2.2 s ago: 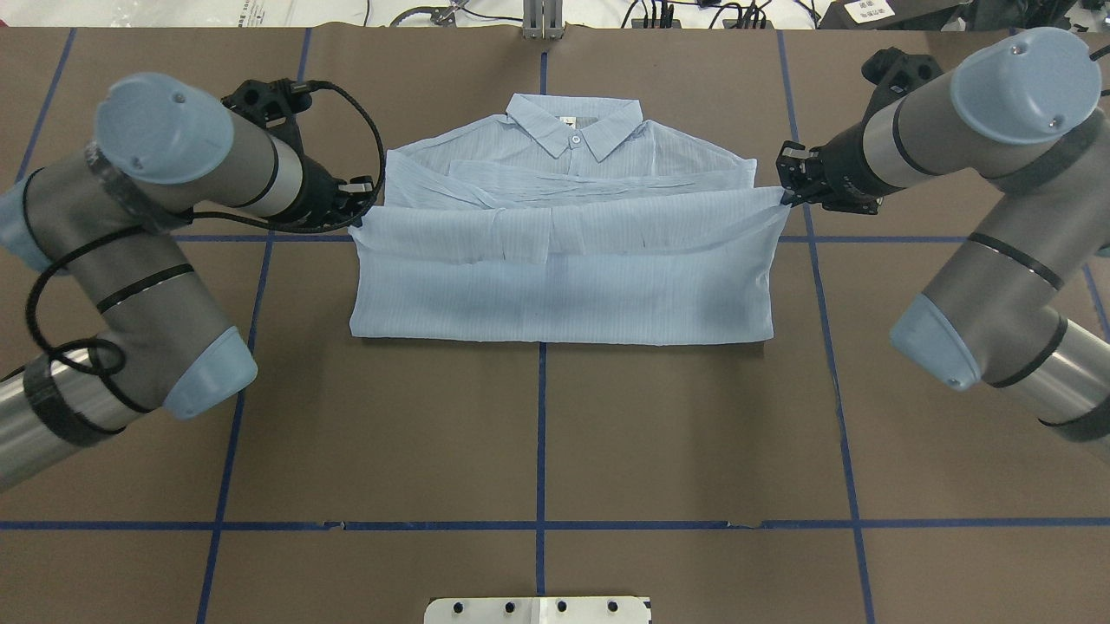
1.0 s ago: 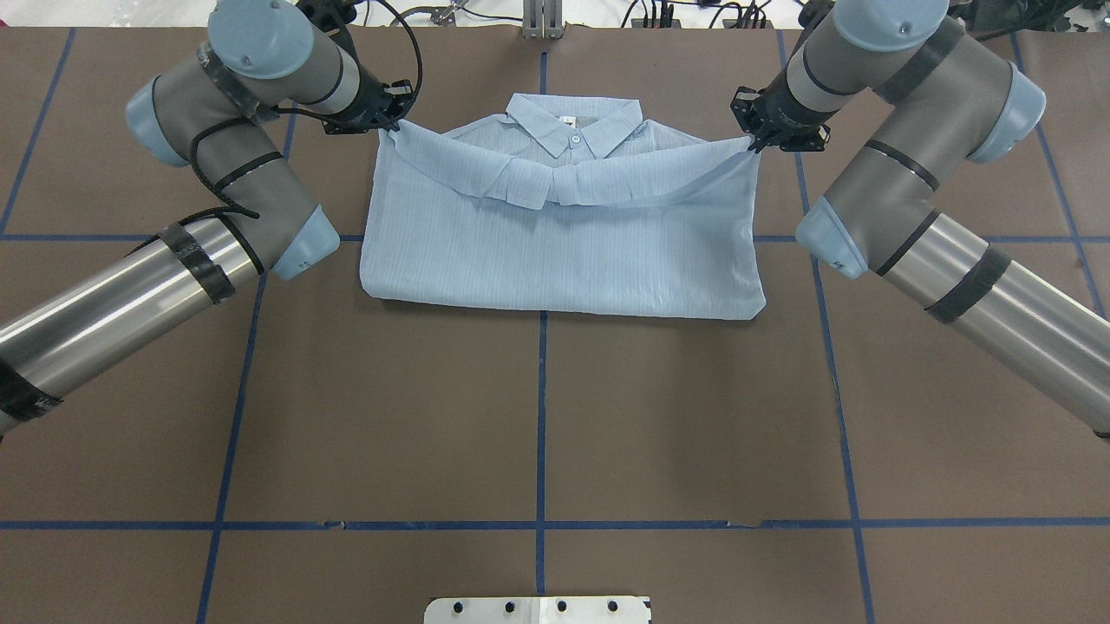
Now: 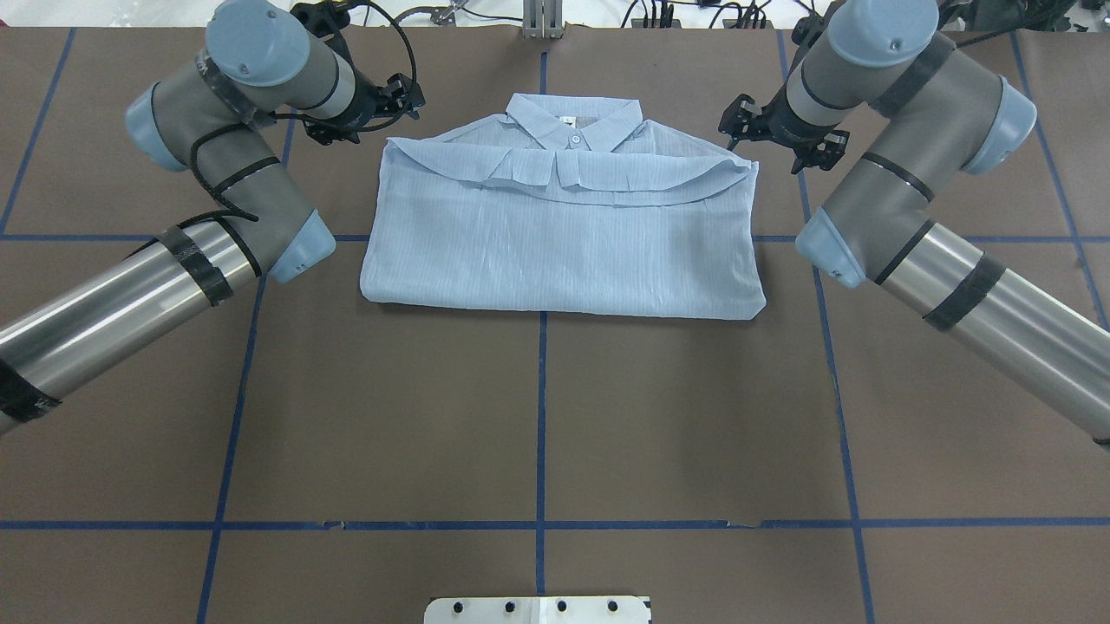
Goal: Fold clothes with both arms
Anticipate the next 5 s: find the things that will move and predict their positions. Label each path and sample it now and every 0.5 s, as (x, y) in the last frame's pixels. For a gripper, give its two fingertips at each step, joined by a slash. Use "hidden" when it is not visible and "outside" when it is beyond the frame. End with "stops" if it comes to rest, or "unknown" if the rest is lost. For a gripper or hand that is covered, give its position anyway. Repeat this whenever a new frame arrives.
light blue collared shirt: (562, 218) (562, 218) (562, 219) (563, 220) (563, 221) (583, 246) (626, 301) (667, 410) (675, 433) stops
robot's left gripper: (359, 136)/(412, 114) (357, 136)/(411, 114) (356, 138)/(410, 116) (350, 142)/(405, 119) (350, 141)/(404, 119) (346, 141)/(401, 118) (334, 146)/(389, 123) (333, 152)/(388, 129) (362, 192)/(419, 171) (422, 313)/(484, 292) (446, 371)/(504, 351)
robot's right gripper: (732, 148)/(791, 169) (717, 235)/(778, 250) (721, 276)/(781, 288) (733, 289)/(772, 296) (752, 299)/(752, 299) (777, 353)/(777, 354) (794, 477)/(794, 477) outside (736, 593)/(780, 587) (711, 460)/(783, 461) (712, 434)/(784, 438)

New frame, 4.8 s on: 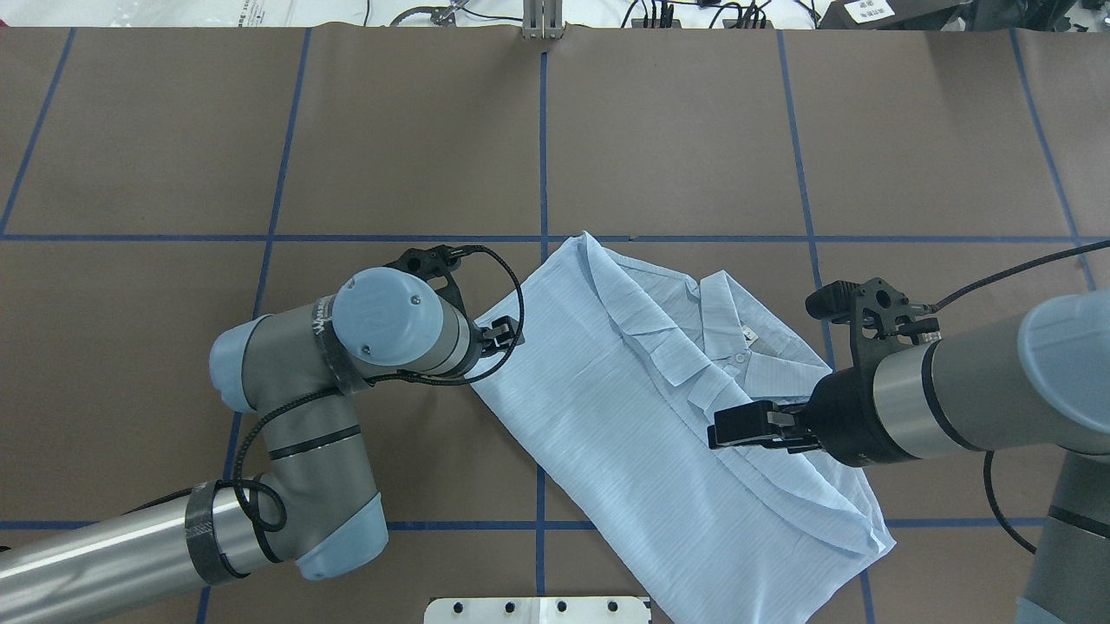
light blue collared shirt: (675, 433) (675, 433) (674, 432) (661, 413) (603, 359) (579, 317) stops
robot's left gripper: (443, 364)/(504, 343) (447, 371)/(499, 354) (470, 359)/(481, 355) (468, 297)/(468, 296) (471, 195)/(472, 194) (479, 132)/(479, 132) (458, 124)/(476, 119) (393, 135)/(447, 120) (334, 180)/(391, 165) (300, 221)/(358, 205) (287, 237)/(345, 222)
robot's right gripper: (712, 438)/(783, 442) (713, 430)/(785, 435) (715, 427)/(786, 432) (716, 423)/(787, 429) (719, 412)/(791, 419) (724, 397)/(795, 405) (724, 385)/(795, 394) (689, 388)/(758, 394) (636, 385)/(704, 387) (603, 387)/(670, 384) (580, 415)/(649, 405)

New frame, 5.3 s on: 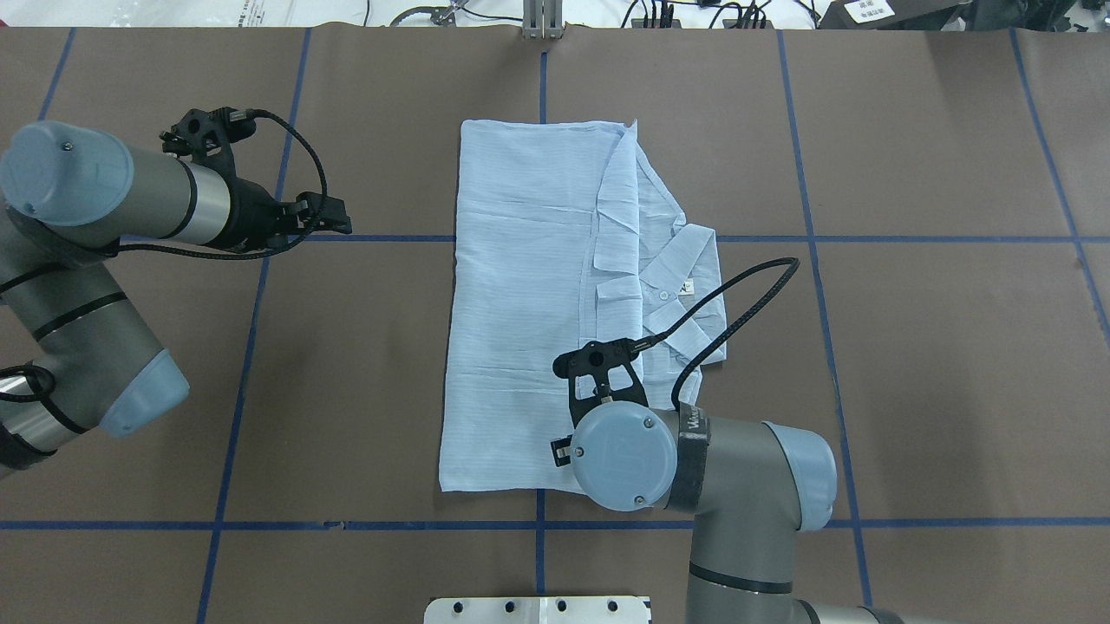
robot's left gripper: (290, 241)/(347, 226) (295, 244)/(352, 229) (299, 245)/(357, 230) (311, 247)/(368, 233) (333, 264)/(390, 250) (337, 268)/(394, 255) (340, 268)/(397, 255) (347, 266)/(403, 254) (373, 293)/(430, 279) (422, 394)/(483, 375) (432, 462)/(495, 441)
robot's right gripper: (583, 440)/(649, 423) (591, 457)/(654, 435) (598, 455)/(659, 431) (628, 437)/(689, 412) (695, 435)/(758, 409) (724, 406)/(791, 382) (652, 341)/(717, 317) (628, 327)/(691, 305) (634, 338)/(700, 322) (651, 357)/(720, 348) (650, 359)/(721, 352)

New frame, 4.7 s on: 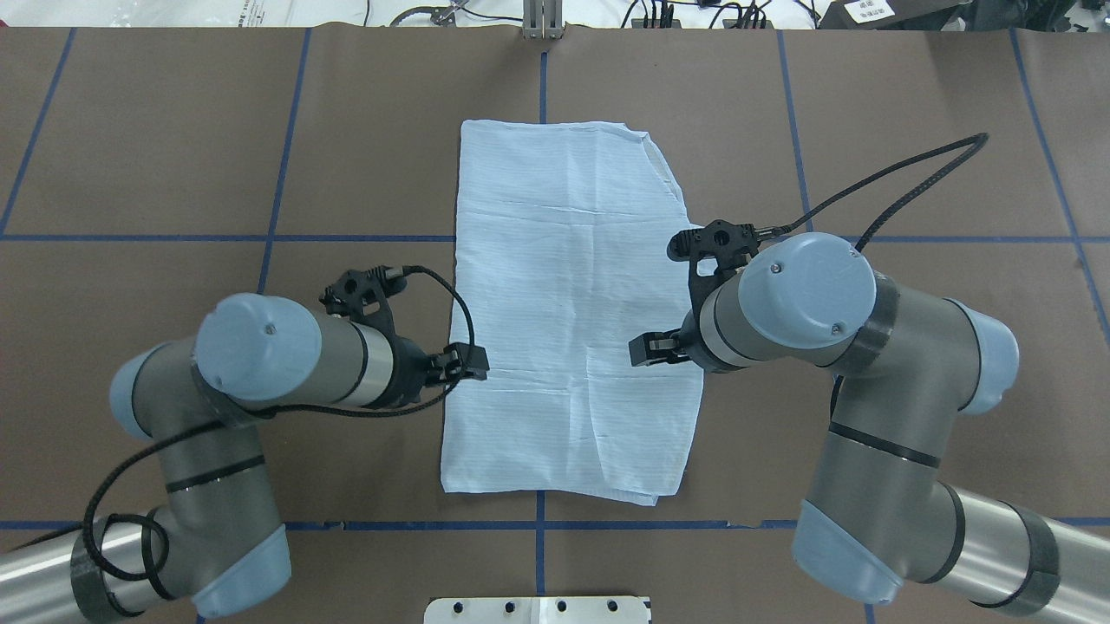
robot's left gripper: (431, 426)/(493, 406) (431, 466)/(493, 445) (431, 469)/(485, 451) (440, 469)/(483, 455) (441, 471)/(478, 459) (437, 474)/(474, 462) (440, 478)/(476, 467) (462, 473)/(466, 472) (472, 459)/(474, 458) (479, 440)/(480, 440) (478, 434)/(479, 434)
robot's right gripper: (653, 359)/(723, 351) (649, 358)/(720, 352) (649, 358)/(719, 352) (649, 359)/(719, 353) (647, 361)/(718, 355) (647, 361)/(717, 356) (647, 361)/(717, 355) (647, 361)/(717, 356) (642, 364)/(713, 366) (623, 404)/(690, 431) (626, 432)/(685, 472)

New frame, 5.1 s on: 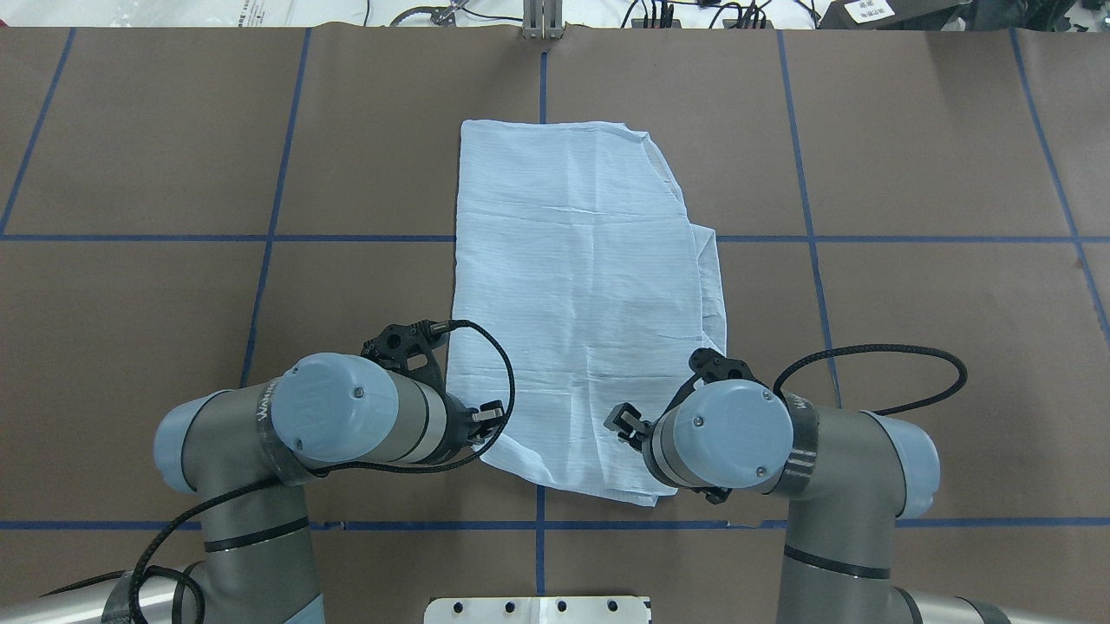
robot's right gripper: (627, 435)/(685, 476) (629, 452)/(686, 492) (622, 461)/(680, 501) (623, 462)/(680, 502) (622, 463)/(679, 503) (614, 461)/(670, 500) (610, 460)/(666, 498) (614, 460)/(670, 500) (616, 461)/(671, 502) (614, 467)/(670, 508) (618, 477)/(664, 512)

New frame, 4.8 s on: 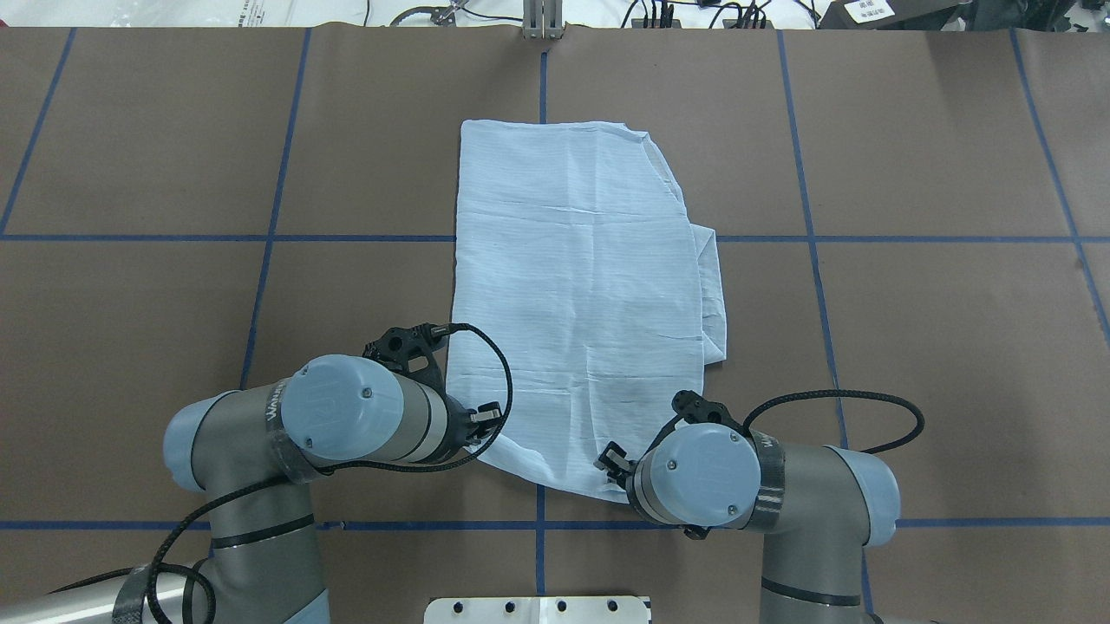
light blue collared shirt: (576, 310) (576, 310) (576, 309) (576, 307) (576, 305) (567, 363) (564, 368) (563, 357) (562, 346) (561, 337) (564, 331)
robot's left gripper: (474, 435)/(475, 435) (474, 435)/(475, 435) (475, 435)/(475, 435) (478, 434)/(478, 434) (480, 443)/(481, 443) (469, 502)/(470, 502) (439, 568)/(440, 567) (442, 447)/(443, 447) (427, 314)/(428, 314) (438, 263)/(439, 263) (453, 243)/(454, 242)
robot's right gripper: (615, 473)/(668, 513) (619, 479)/(660, 510) (633, 484)/(649, 495) (639, 483)/(640, 483) (630, 474)/(631, 474) (617, 509)/(618, 510) (618, 551)/(619, 552) (630, 438)/(631, 438) (622, 322)/(623, 322) (614, 255)/(615, 256) (618, 241)/(619, 241)

